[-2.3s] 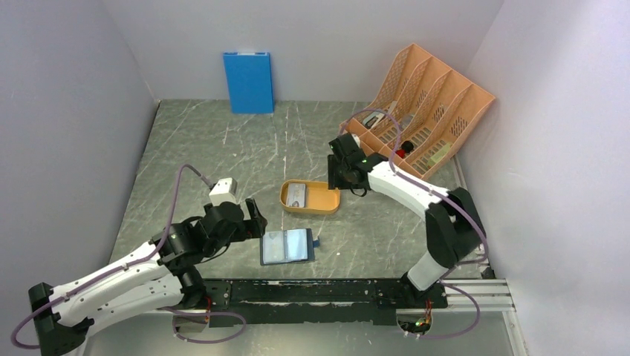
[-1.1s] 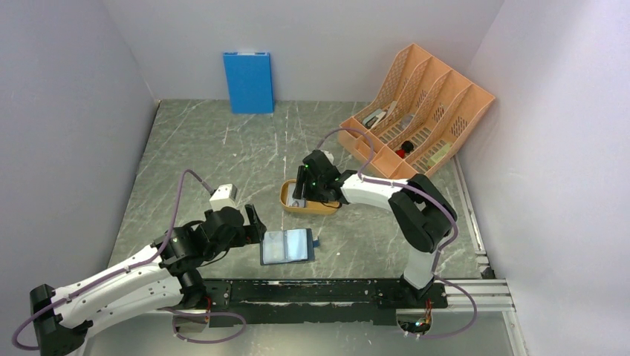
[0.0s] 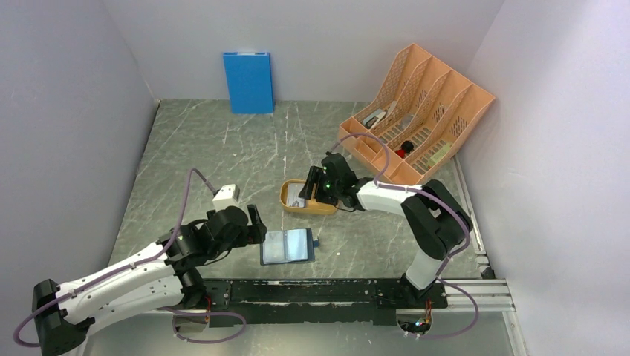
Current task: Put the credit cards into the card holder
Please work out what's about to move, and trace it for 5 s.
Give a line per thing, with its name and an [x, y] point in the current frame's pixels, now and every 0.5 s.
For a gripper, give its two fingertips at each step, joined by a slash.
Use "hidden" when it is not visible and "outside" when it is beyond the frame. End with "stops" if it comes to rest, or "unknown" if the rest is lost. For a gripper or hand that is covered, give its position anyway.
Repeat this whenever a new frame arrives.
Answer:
robot's left gripper: [239, 231]/[265, 228] [243, 230]/[270, 228] [243, 230]/[270, 228] [243, 231]/[270, 228] [264, 206]/[290, 205] [288, 189]/[288, 189] [284, 191]/[284, 191] [286, 197]/[286, 197] [290, 197]/[290, 197] [284, 194]/[284, 194] [284, 194]/[284, 194]
robot's right gripper: [300, 195]/[316, 199] [290, 192]/[307, 194] [302, 191]/[305, 192] [312, 196]/[312, 196] [316, 197]/[318, 198] [319, 198]/[320, 198] [319, 199]/[319, 199] [317, 200]/[317, 201] [316, 200]/[317, 200] [309, 194]/[319, 198] [303, 193]/[313, 196]

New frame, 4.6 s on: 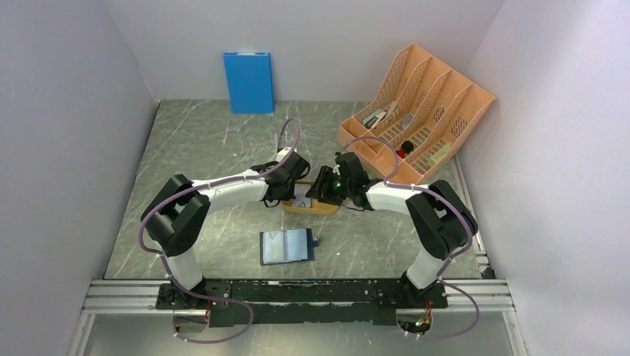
silver credit card: [302, 196] [303, 196] [305, 196] [307, 196] [308, 195] [309, 192] [309, 191] [307, 197] [312, 203] stops
robot's left gripper: [284, 194]/[284, 194] [284, 194]/[284, 194] [284, 194]/[285, 194] [284, 194]/[285, 194] [284, 194]/[284, 194] [284, 184]/[284, 184] [279, 180]/[279, 180] [264, 186]/[281, 186] [287, 184]/[293, 193] [291, 186]/[297, 195] [293, 187]/[298, 194]
robot's right gripper: [307, 195]/[318, 199] [305, 193]/[312, 196] [309, 193]/[311, 194] [314, 195]/[315, 195] [313, 193]/[314, 193] [314, 188]/[314, 188] [313, 188]/[313, 188] [315, 193]/[315, 193] [319, 197]/[319, 197] stops

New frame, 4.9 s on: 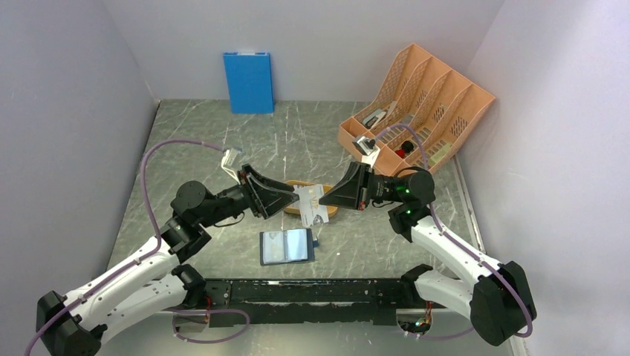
robot's left gripper: [293, 187]/[297, 195] [300, 185]/[301, 189] [302, 186]/[304, 194] [306, 185]/[307, 190] [308, 189]/[308, 189] [303, 184]/[303, 185] [302, 181]/[302, 181] stops

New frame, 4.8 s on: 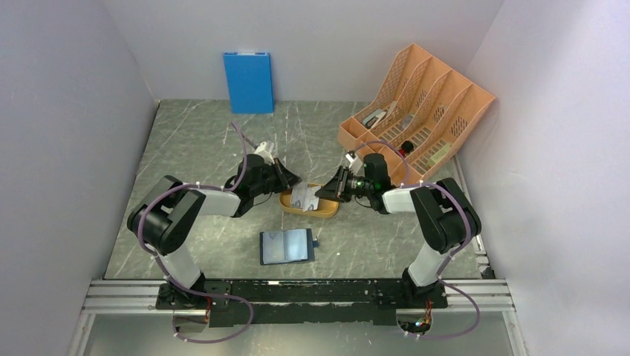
silver credit card: [311, 198] [314, 194] [320, 190] [323, 192] [321, 203] [314, 232] [312, 240] [306, 244] [296, 253] [292, 254] [291, 251]
robot's left gripper: [300, 180]/[301, 179] [301, 176]/[302, 176] [300, 174]/[300, 174] [295, 179]/[299, 179] [286, 172]/[300, 170] [249, 210]/[270, 209] [247, 227]/[270, 225] [247, 237]/[269, 233] [250, 246]/[269, 242] stops
robot's right gripper: [316, 193]/[317, 194] [320, 192]/[320, 192] [327, 185]/[327, 185] [330, 189]/[330, 189] [332, 193]/[332, 193] [317, 231]/[317, 231] [313, 236]/[313, 236] [308, 241]/[308, 241] [298, 250]/[298, 250] stops

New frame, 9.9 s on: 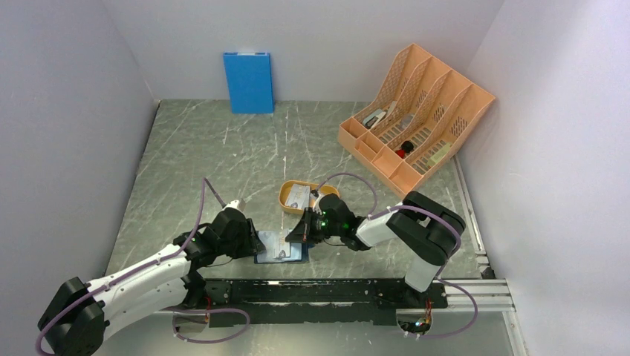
robot's left gripper: [254, 250]/[264, 247] [254, 250]/[264, 247] [254, 250]/[264, 248] [254, 251]/[263, 248] [252, 248]/[253, 248] stops
robot's right gripper: [287, 238]/[287, 238] [284, 242]/[284, 242] [279, 242]/[279, 242] [277, 244]/[281, 245] [274, 243]/[281, 245] [272, 244]/[278, 246] [269, 244]/[278, 245] [273, 239]/[287, 240] [277, 246]/[282, 246] stops

